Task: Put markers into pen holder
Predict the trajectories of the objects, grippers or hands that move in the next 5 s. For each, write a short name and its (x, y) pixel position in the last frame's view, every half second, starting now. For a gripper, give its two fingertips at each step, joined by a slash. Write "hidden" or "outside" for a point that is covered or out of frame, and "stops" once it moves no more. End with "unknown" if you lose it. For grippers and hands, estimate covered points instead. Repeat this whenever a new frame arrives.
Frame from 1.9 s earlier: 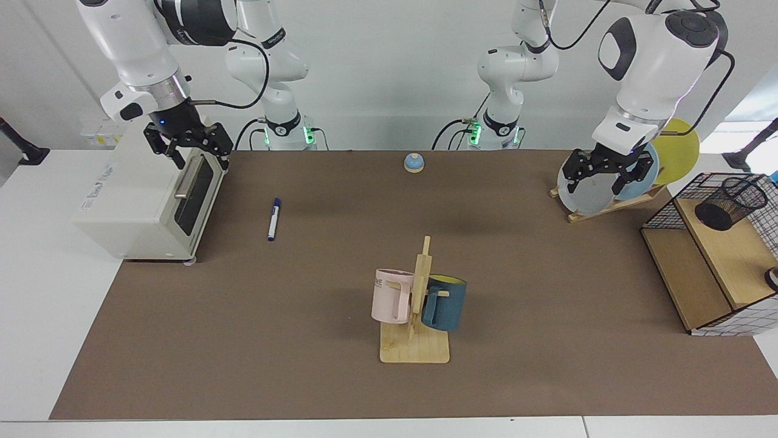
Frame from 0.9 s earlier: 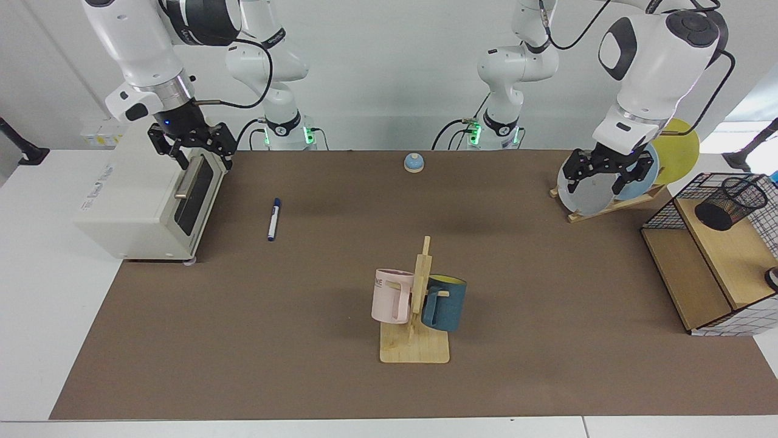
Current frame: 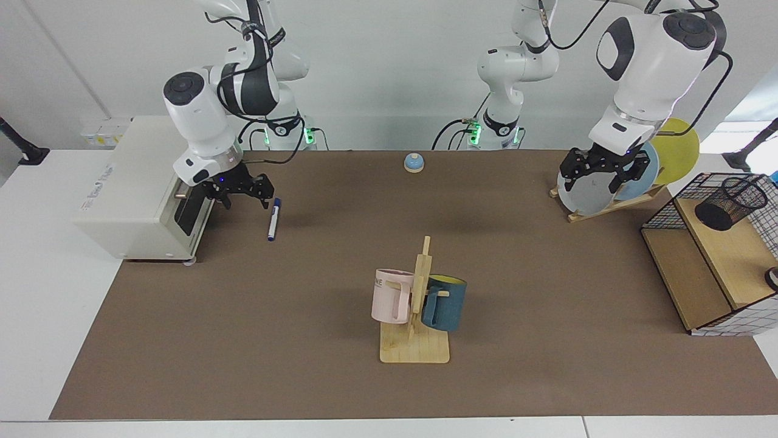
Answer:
white marker with blue cap: (274, 219) (274, 219) (274, 219) (273, 219) (273, 219) (284, 216) (319, 209) (357, 196) (384, 176) (399, 169) (399, 169)
left gripper: (227, 207)/(266, 208) (248, 218)/(283, 219) (252, 226)/(284, 229) (257, 227)/(282, 230) (264, 226)/(274, 229) (273, 222)/(280, 226) (302, 213)/(308, 219) (337, 196)/(341, 203) (365, 175)/(368, 183) (382, 168)/(384, 176) (382, 168)/(384, 176)
right gripper: (568, 190)/(613, 192) (564, 185)/(608, 195) (557, 171)/(596, 195) (547, 169)/(577, 198) (530, 169)/(547, 201) (511, 168)/(524, 201) (497, 165)/(508, 198) (483, 164)/(496, 196) (439, 163)/(447, 193) (416, 164)/(421, 197) (410, 161)/(413, 191)

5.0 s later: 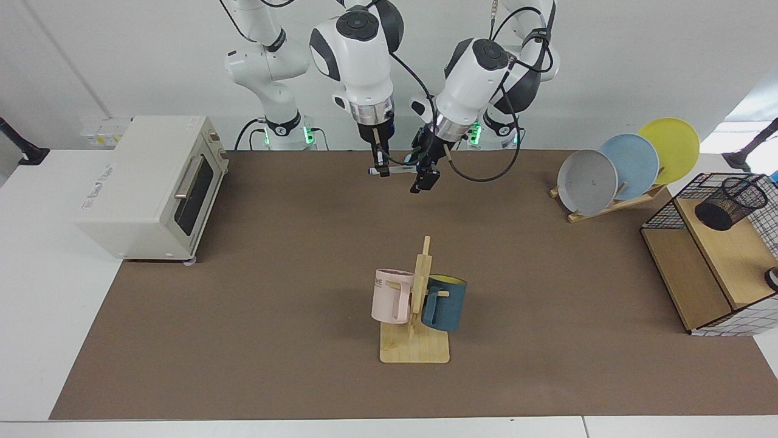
white marker with blue cap: (399, 169) (399, 169) (399, 169) (403, 169) (437, 176) (510, 191) (586, 197) (672, 179) (742, 165) (768, 185) hidden
left gripper: (382, 168)/(384, 176) (382, 168)/(384, 177) (382, 168)/(384, 178) (381, 163)/(385, 180) (371, 164)/(378, 185) (305, 166)/(328, 186) (219, 163)/(255, 173) (185, 159)/(226, 163) stops
right gripper: (410, 161)/(413, 192) (411, 163)/(414, 182) (413, 165)/(415, 174) (417, 165)/(418, 174) (451, 170)/(453, 179) (525, 184)/(528, 192) (599, 188)/(604, 195) (690, 166)/(697, 172) (758, 145)/(766, 150) outside outside

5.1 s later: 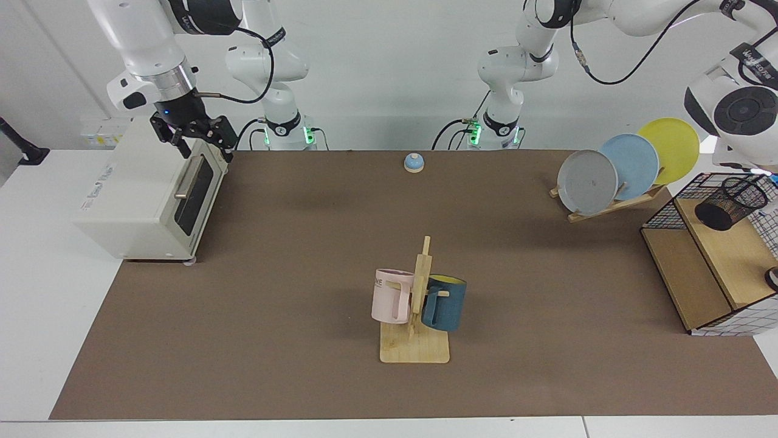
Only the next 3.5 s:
white marker with blue cap: hidden (770, 191) (753, 199) (746, 203) stops
right gripper: outside outside (766, 185)/(777, 195) (700, 198)/(713, 210) (596, 205)/(628, 222) (569, 224)/(615, 234) (580, 202)/(627, 205) (582, 169)/(628, 170)

